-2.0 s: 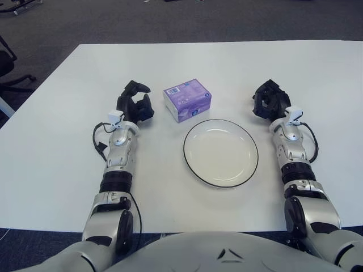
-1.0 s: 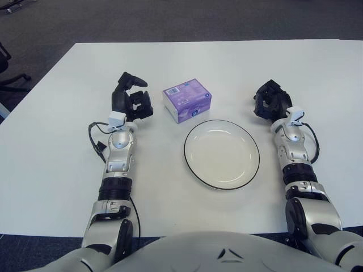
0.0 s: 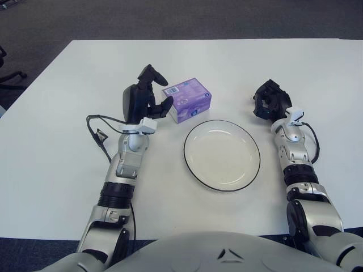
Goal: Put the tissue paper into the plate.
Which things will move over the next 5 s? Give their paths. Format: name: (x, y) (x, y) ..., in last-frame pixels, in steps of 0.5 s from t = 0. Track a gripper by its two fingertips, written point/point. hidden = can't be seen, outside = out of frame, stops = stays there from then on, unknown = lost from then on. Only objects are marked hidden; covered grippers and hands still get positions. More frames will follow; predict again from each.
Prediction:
left gripper: (172, 97)/(167, 84) (187, 98)/(178, 79) (201, 94)/(189, 61) (205, 97)/(192, 54) (213, 98)/(203, 51) (214, 104)/(205, 63) (211, 106)/(201, 73) (208, 103)/(199, 73) (207, 102)/(196, 71) (206, 101)/(195, 71) (206, 101)/(195, 74)

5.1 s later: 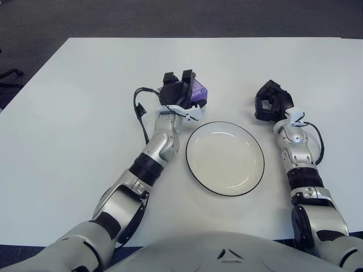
purple tissue pack: (183, 96) (183, 96) (181, 97) (174, 96) (167, 95) (165, 92) (168, 83) (175, 73) (186, 71) (206, 79) (225, 100)
left gripper: (206, 101)/(195, 75) (202, 104)/(195, 79) (197, 105)/(195, 84) (188, 106)/(190, 86) (180, 108)/(185, 89) (177, 106)/(183, 87) (177, 99)/(183, 79) (176, 90)/(180, 66) (179, 86)/(182, 59) (192, 93)/(200, 65) (210, 113)/(223, 87)

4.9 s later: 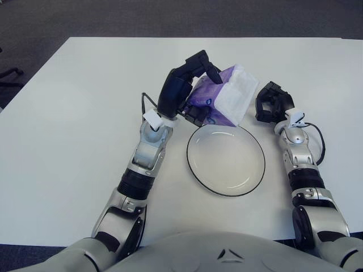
purple tissue pack: (223, 96) (232, 115) (248, 135) (248, 143) (250, 148) (241, 151) (223, 144) (219, 142) (226, 155) stops
left gripper: (208, 110)/(221, 83) (218, 124)/(235, 102) (235, 142)/(254, 125) (234, 149)/(254, 134) (233, 152)/(255, 137) (229, 156)/(252, 138) (223, 156)/(246, 129) (221, 152)/(246, 118) (219, 146)/(249, 107) (217, 147)/(253, 97) (213, 143)/(247, 82)

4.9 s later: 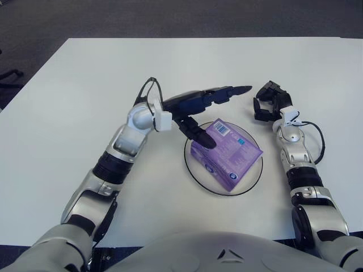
left gripper: (215, 146)/(252, 87) (204, 127)/(227, 62) (183, 103)/(194, 53) (159, 87)/(171, 54) (152, 89)/(158, 67) (146, 91)/(146, 80) (141, 93)/(139, 91) (142, 94)/(141, 97) (143, 95)/(142, 99) (146, 95)/(145, 101) (149, 97)/(149, 102)

